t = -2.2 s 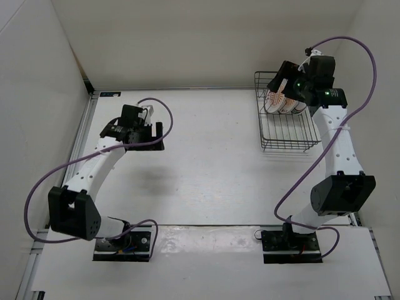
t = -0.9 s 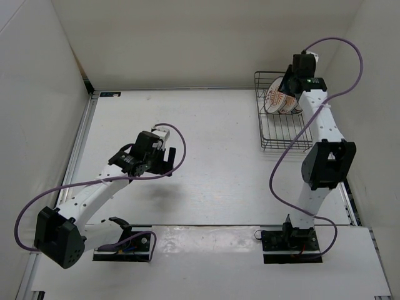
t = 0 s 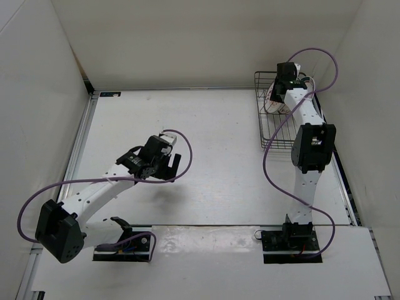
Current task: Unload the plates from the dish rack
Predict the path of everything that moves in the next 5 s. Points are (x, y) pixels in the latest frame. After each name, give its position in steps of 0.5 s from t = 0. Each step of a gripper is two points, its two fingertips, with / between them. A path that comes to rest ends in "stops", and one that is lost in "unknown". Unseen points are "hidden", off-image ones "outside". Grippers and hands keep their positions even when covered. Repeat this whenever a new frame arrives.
orange sunburst plate: (275, 95) (275, 95) (276, 93) (266, 87) (223, 120) (209, 160) (206, 162) stops
robot's left gripper: (154, 169)/(174, 175) (153, 168)/(173, 174) (152, 168)/(171, 174) (151, 167)/(171, 174) (143, 165)/(165, 169) (138, 179)/(159, 184) (134, 177)/(155, 181) (131, 178)/(153, 182) stops
robot's right gripper: (278, 100)/(287, 102) (284, 97)/(285, 97) (288, 95)/(288, 95) (295, 74)/(295, 74) (238, 132)/(238, 132) (219, 156)/(228, 159) (223, 112)/(241, 114) (269, 52)/(290, 60) (286, 72)/(303, 76) (299, 86)/(316, 92) (297, 95)/(309, 99)

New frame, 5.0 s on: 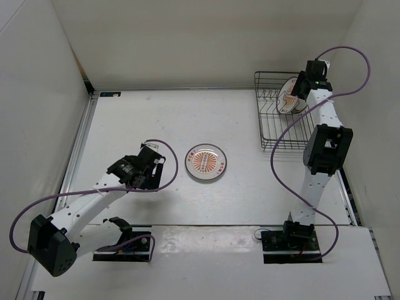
orange sunburst plate: (289, 95) (296, 85) (303, 74) (310, 63) (257, 113) (212, 158) (207, 161) stops
robot's right gripper: (298, 94)/(310, 98) (299, 98)/(303, 99) (297, 101)/(297, 101) (317, 77)/(317, 77) (243, 141)/(243, 141) (224, 167)/(224, 167) (212, 163)/(222, 168) (218, 167)/(233, 169) (262, 80)/(280, 87) (305, 75)/(319, 83) (315, 86)/(326, 93)

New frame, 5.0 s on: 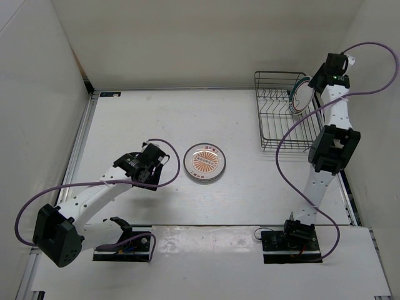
green-rimmed white plate: (302, 95) (302, 95) (304, 92) (306, 80) (273, 97) (240, 175) (239, 199) stops
robot's left gripper: (127, 179)/(148, 185) (127, 179)/(148, 185) (127, 179)/(148, 185) (127, 175)/(149, 180) (129, 176)/(152, 179) (136, 174)/(157, 177) (136, 174)/(157, 178) (132, 175)/(154, 179) stops
robot's right gripper: (315, 86)/(326, 93) (308, 95)/(313, 98) (313, 97)/(313, 97) (329, 75)/(329, 75) (281, 110)/(281, 110) (252, 185)/(252, 185) (255, 206)/(255, 206) (258, 191)/(273, 203) (256, 155)/(271, 162) (253, 148)/(269, 153) (251, 165)/(268, 168)

